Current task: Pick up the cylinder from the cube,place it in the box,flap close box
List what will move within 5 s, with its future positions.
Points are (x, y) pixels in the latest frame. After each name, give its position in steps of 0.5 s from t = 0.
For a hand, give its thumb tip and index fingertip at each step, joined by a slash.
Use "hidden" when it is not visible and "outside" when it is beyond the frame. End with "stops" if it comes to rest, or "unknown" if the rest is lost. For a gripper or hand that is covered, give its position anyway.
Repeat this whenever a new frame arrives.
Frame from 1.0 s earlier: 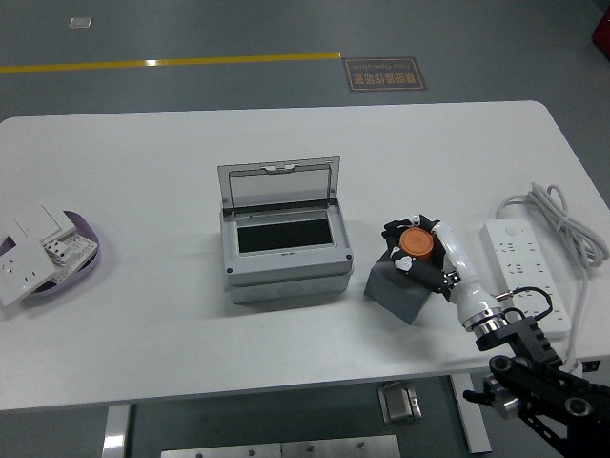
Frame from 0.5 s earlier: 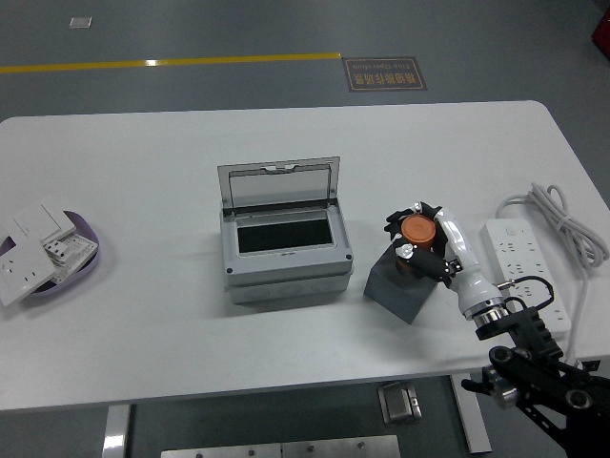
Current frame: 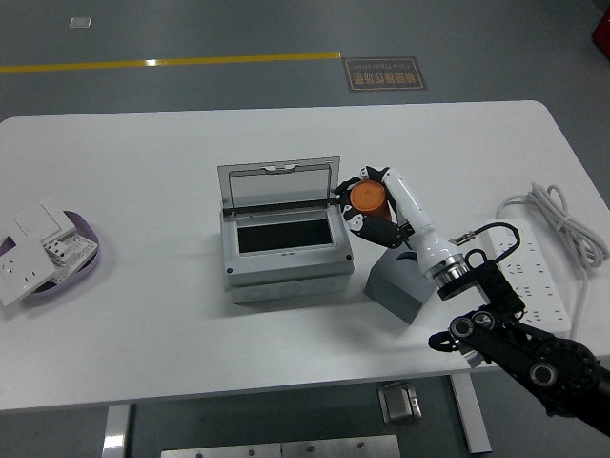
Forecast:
orange cylinder: (370, 209) (319, 217) (290, 225) (282, 229) (274, 238) (270, 245) stops
transparent hinged box lid: (279, 184) (279, 184) (279, 184) (279, 184) (279, 184) (279, 185) (278, 187) (279, 193) (282, 213) (284, 229) (284, 229)
black and white robot hand: (347, 210)/(335, 192) (298, 228)/(287, 210) (270, 241)/(259, 221) (261, 246)/(246, 222) (250, 259)/(242, 223) (230, 239)/(232, 183) (254, 190)/(259, 138) (270, 199)/(274, 152) (270, 229)/(271, 181) (287, 230)/(289, 184) (346, 190)/(349, 151)
human hand on the left: outside outside outside (223, 153)/(199, 199) (245, 165)/(218, 216) (247, 165)/(218, 218) (247, 166)/(218, 219) (246, 168)/(218, 219) (224, 161)/(192, 206) (190, 149)/(153, 187) outside
human hand on the right: outside (71, 42)/(75, 49) (204, 110)/(216, 114) (302, 159)/(329, 186) (308, 161)/(341, 205) (309, 161)/(341, 202) (309, 163)/(340, 206) (312, 162)/(344, 201) (313, 160)/(339, 188) (194, 138)/(207, 152) (23, 104)/(27, 108)

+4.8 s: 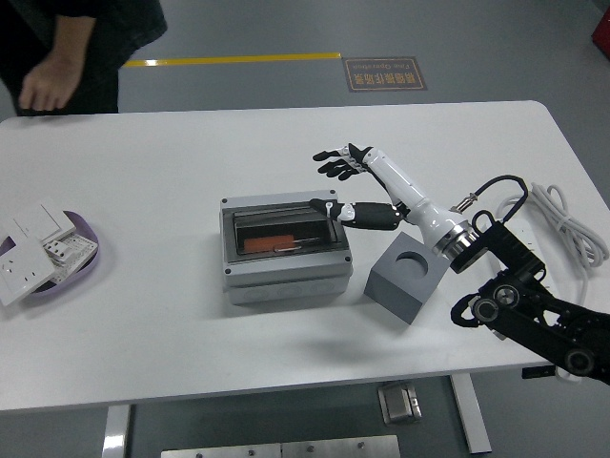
black and white robot hand: (310, 202)/(313, 157) (399, 173)/(404, 140) (445, 167)/(454, 143) (442, 173)/(457, 144) (439, 182)/(455, 148) (436, 188)/(453, 150) (430, 187)/(446, 147) (426, 181)/(442, 145) (411, 177)/(424, 147) (397, 189)/(408, 161) (381, 202)/(390, 177)

